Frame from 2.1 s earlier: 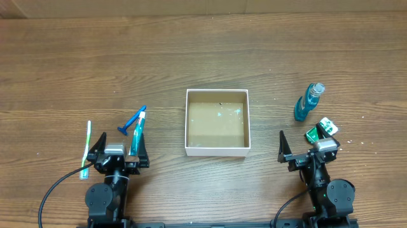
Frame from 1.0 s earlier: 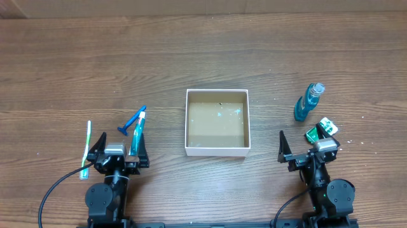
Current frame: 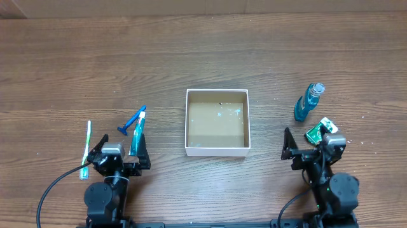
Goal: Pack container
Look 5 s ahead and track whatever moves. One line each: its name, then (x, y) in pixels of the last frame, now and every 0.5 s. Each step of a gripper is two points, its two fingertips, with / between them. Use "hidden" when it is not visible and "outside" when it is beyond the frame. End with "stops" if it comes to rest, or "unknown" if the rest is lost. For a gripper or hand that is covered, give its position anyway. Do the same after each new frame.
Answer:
teal mouthwash bottle: (308, 103) (308, 103) (308, 103) (308, 103) (308, 103) (277, 86) (226, 91) (196, 106) stops
robot's left gripper: (108, 136)/(142, 136) (99, 124)/(136, 121) (107, 124)/(142, 120) stops
robot's right gripper: (288, 129)/(323, 126) (311, 66)/(348, 72) (303, 84)/(335, 92) (298, 97)/(327, 105) (307, 95)/(320, 98) (305, 80)/(316, 82) (205, 96)/(217, 93) (190, 102)/(211, 97) (301, 44)/(344, 58) (323, 113)/(348, 134) (318, 131)/(331, 141)

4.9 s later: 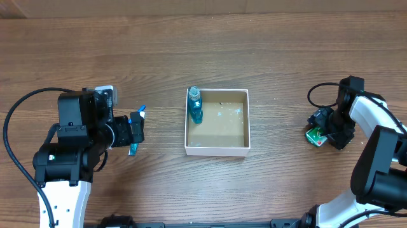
green and white packet: (321, 132) (322, 131) (287, 127) (252, 122) (218, 118) (218, 118) (218, 118) (218, 118) (218, 118) (218, 118) hidden
teal toothpaste tube: (137, 134) (137, 134) (137, 134) (137, 134) (137, 134) (137, 134) (137, 134) (137, 134) (147, 135) (166, 103) (200, 112)
robot's left gripper: (107, 125)/(142, 121) (107, 125)/(142, 121) (107, 125)/(142, 121) (107, 125)/(142, 121) (107, 125)/(142, 121) (99, 126)/(135, 120) (114, 118)/(145, 118) (133, 132)/(162, 133) (144, 134)/(152, 135) (144, 115)/(145, 115) (222, 111)/(223, 112)
robot's right gripper: (314, 127)/(335, 143) (318, 130)/(329, 138) (232, 96)/(247, 95) (212, 116)/(233, 113) (245, 72)/(282, 74) (307, 105)/(341, 119) (304, 117)/(336, 133) stops

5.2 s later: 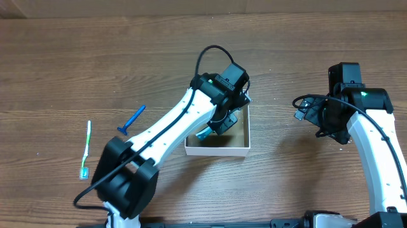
teal toothpaste tube: (217, 126) (215, 132) (213, 139) stops
blue razor: (132, 120) (132, 120) (132, 120) (133, 120) (139, 123) hidden hidden (216, 134) stops
robot's left gripper: (219, 123)/(219, 123) (209, 116)/(220, 129) (113, 80)/(144, 82) (126, 123)/(149, 124) (140, 128)/(141, 128) (168, 92)/(169, 92) (215, 132)/(215, 133) (199, 94)/(217, 112) (59, 112)/(97, 101) (80, 150)/(109, 137) (88, 156)/(107, 147)

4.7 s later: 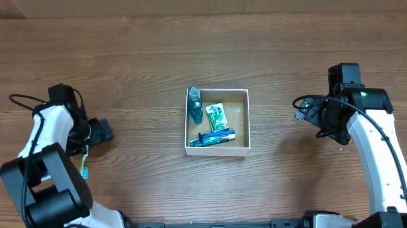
green toothbrush: (86, 151) (95, 147) (100, 146) hidden hidden hidden (209, 121) stops
robot's left gripper: (80, 153)/(109, 139) (95, 153)/(102, 149) (102, 151)/(103, 150) (198, 109)/(199, 110) (210, 124)/(216, 133) (167, 72)/(201, 92) (80, 78)/(117, 68) (84, 130)/(127, 130) (93, 162)/(133, 160) stops
robot's right gripper: (303, 118)/(335, 133) (303, 118)/(335, 133) (303, 118)/(335, 133) (303, 117)/(335, 132) (303, 118)/(335, 133) (297, 102)/(331, 113) (278, 66)/(313, 70) (295, 102)/(331, 111) (295, 130)/(329, 139) (297, 130)/(332, 134) (282, 129)/(319, 120)

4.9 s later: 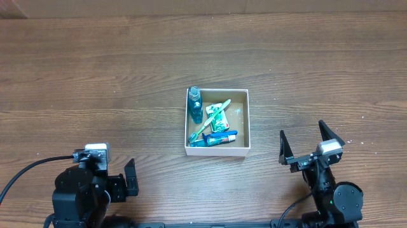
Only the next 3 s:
robot's left gripper: (93, 163)/(133, 161) (93, 163)/(133, 161) (93, 164)/(133, 162) (93, 158)/(132, 155) (99, 129)/(136, 129) (106, 134)/(141, 135) (106, 134)/(141, 135)
robot's right gripper: (283, 131)/(320, 121) (289, 129)/(325, 126) stops

